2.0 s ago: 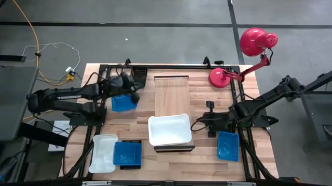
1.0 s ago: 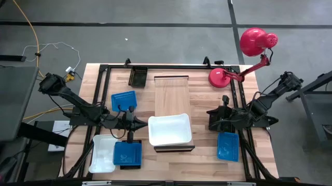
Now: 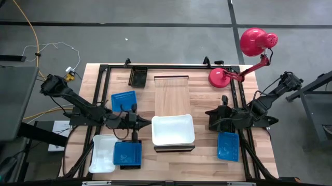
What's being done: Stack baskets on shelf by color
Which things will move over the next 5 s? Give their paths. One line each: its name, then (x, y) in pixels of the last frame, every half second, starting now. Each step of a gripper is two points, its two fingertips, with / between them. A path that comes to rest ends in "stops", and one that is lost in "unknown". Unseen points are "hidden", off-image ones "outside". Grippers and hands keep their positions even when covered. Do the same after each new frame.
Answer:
robot's left gripper: (152, 122)/(152, 122) (136, 103)/(136, 103) (132, 104)/(133, 104) (136, 119)/(134, 126) (134, 130)/(132, 139) (130, 118)/(131, 127) (130, 117)/(130, 118) stops
robot's right gripper: (205, 113)/(205, 113) (205, 111)/(205, 111) (205, 111)/(205, 111) (205, 111)/(205, 111) (205, 111)/(205, 111) (209, 117)/(209, 117) (211, 115)/(211, 115) (218, 118)/(218, 118) (228, 127)/(228, 127) (229, 126)/(229, 126) (234, 130)/(234, 130)

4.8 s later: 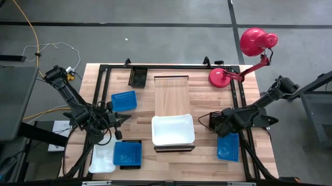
black plastic basket: (222, 122) (222, 122) (222, 122) (219, 122) (215, 121) (214, 121) (214, 121) (214, 121) (211, 118) (207, 114) (203, 111)
robot's right gripper: (230, 125)/(230, 125) (243, 127)/(243, 127) (239, 126)/(239, 126) (237, 125)/(237, 125) (230, 123)/(230, 123) (223, 121)/(223, 121) (227, 123)/(232, 122) (224, 123)/(230, 123) (224, 122)/(227, 121) (225, 118)/(225, 118) (215, 107)/(215, 107)

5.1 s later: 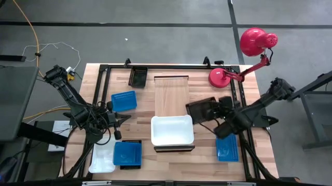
black plastic basket: (202, 110) (194, 108) (187, 107) (182, 106) (179, 108) stops
robot's left gripper: (131, 116)/(131, 116) (131, 117)/(131, 117) (131, 117)/(131, 117) (131, 117)/(131, 117) (131, 117)/(131, 117) (131, 117)/(131, 117) (131, 116)/(131, 116) (131, 115)/(131, 115) (133, 115)/(133, 115) (134, 110)/(134, 110) (137, 103)/(137, 103)
robot's right gripper: (214, 104)/(214, 104) (204, 97)/(204, 97) (196, 101)/(196, 101) (194, 103)/(194, 103) (189, 106)/(193, 104) (194, 101)/(199, 98) (206, 97)/(210, 94) (205, 105)/(205, 105) (196, 112)/(196, 112) (192, 116)/(192, 116) (191, 116)/(191, 116)

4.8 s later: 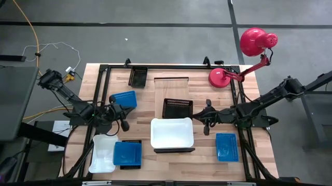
black plastic basket: (177, 109) (177, 109) (176, 108) (174, 108) (171, 108) stops
robot's left gripper: (135, 107)/(135, 107) (142, 94)/(142, 94) (145, 91)/(145, 91) (146, 90)/(146, 90) (159, 89)/(159, 89) (165, 93)/(165, 93) (165, 97)/(165, 97) (164, 99)/(164, 99) (159, 102)/(159, 102) (152, 93)/(152, 93) (151, 93)/(151, 93)
robot's right gripper: (191, 117)/(191, 117) (191, 115)/(191, 115) (190, 111)/(190, 111) (186, 114)/(186, 114) (185, 114)/(185, 114) (184, 114)/(184, 114) (184, 114)/(184, 114) (185, 114)/(185, 114) (185, 114)/(185, 114) (192, 106)/(192, 106) (193, 100)/(193, 100)

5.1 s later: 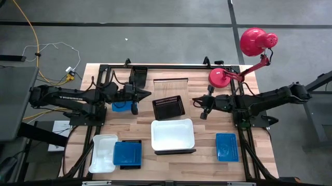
robot's left gripper: (151, 93)/(151, 93) (147, 74)/(147, 74) (144, 70)/(144, 70) (160, 82)/(160, 82) (172, 89)/(172, 89) (173, 96)/(173, 96) (176, 99)/(176, 99) (175, 91)/(175, 91) (176, 97)/(176, 97) (178, 95)/(178, 95) (153, 70)/(153, 70)
robot's right gripper: (192, 99)/(192, 99) (195, 77)/(195, 77) (197, 70)/(197, 70) (198, 69)/(198, 69) (198, 72)/(198, 72) stops

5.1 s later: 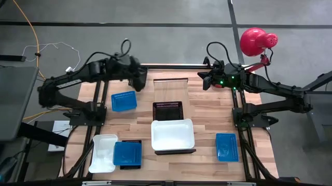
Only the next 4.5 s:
black plastic basket: (138, 77) (138, 77) (138, 77) (138, 77) (139, 70) (148, 65) (158, 77) (163, 87) (168, 97) (170, 101)
robot's left gripper: (146, 72)/(146, 73) (140, 77)/(141, 84) (142, 81)/(143, 88) (141, 81)/(140, 87) (142, 80)/(142, 80) (140, 64)/(140, 64) (151, 92)/(151, 92) (156, 107)/(156, 107) (153, 107)/(153, 107) (155, 109)/(155, 109)

